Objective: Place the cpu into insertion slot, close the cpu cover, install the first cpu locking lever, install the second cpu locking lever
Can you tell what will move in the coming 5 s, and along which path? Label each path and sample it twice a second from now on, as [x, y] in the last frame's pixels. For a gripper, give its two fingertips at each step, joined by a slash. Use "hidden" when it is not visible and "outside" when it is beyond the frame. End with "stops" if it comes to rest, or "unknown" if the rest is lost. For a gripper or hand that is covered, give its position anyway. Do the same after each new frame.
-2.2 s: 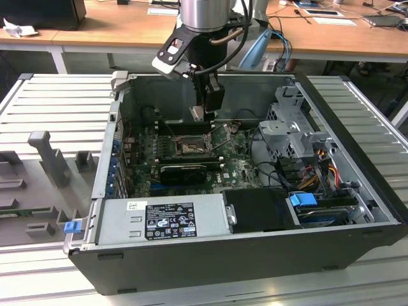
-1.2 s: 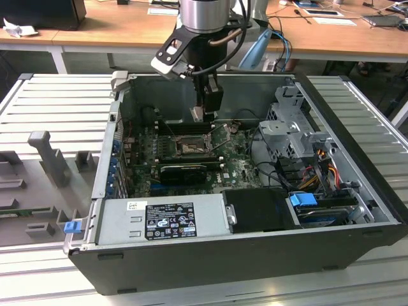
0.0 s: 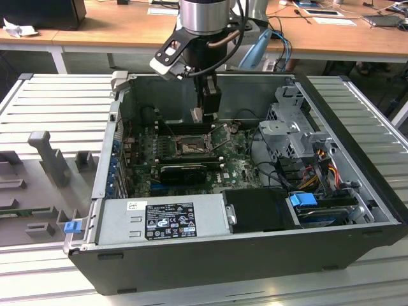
square silver CPU: [202, 120] [202, 122] [201, 125] [201, 128] [200, 130] [199, 132] [198, 134] [197, 136] [196, 138] [194, 140] [193, 142]
gripper: [207, 123]/[203, 109] [207, 124]/[203, 110] [205, 127]/[202, 114] [205, 129]/[202, 116] [205, 132]/[202, 118] [204, 134]/[201, 121] [204, 136]/[201, 123] [201, 138]/[199, 125] [197, 140]/[195, 127] [196, 143]/[194, 130] [195, 147]/[194, 134]

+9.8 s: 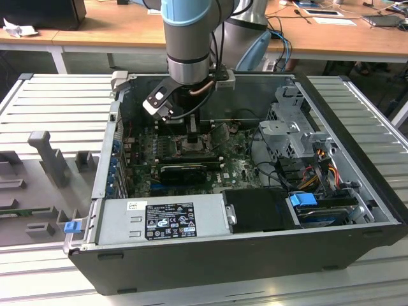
gripper: [193, 143]/[193, 143] [193, 142]/[193, 141] [195, 141]/[195, 141] [197, 141]/[197, 141] [198, 139]/[198, 139] [198, 138]/[198, 138] [198, 137]/[198, 137] [198, 137]/[198, 136] [198, 136]/[198, 136] [199, 135]/[199, 135] [199, 133]/[199, 133]

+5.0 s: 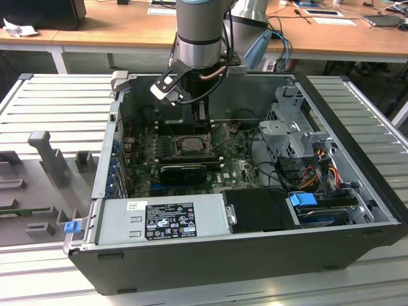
gripper: [199, 133]/[199, 133] [201, 132]/[201, 132] [202, 131]/[202, 131] [204, 130]/[204, 130] [206, 129]/[206, 129] [208, 128]/[208, 128] [211, 127]/[211, 127] [215, 125]/[215, 125] [218, 125]/[218, 125] [224, 125]/[224, 125] [230, 125]/[229, 125]

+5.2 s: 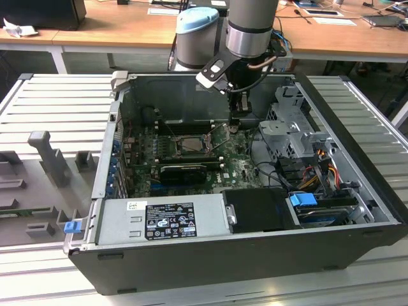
gripper: [233, 125]/[233, 125] [235, 128]/[235, 127] [237, 131]/[237, 130] [237, 133]/[237, 133] [234, 133]/[234, 133] [230, 133]/[230, 132] [229, 133]/[229, 132] stops

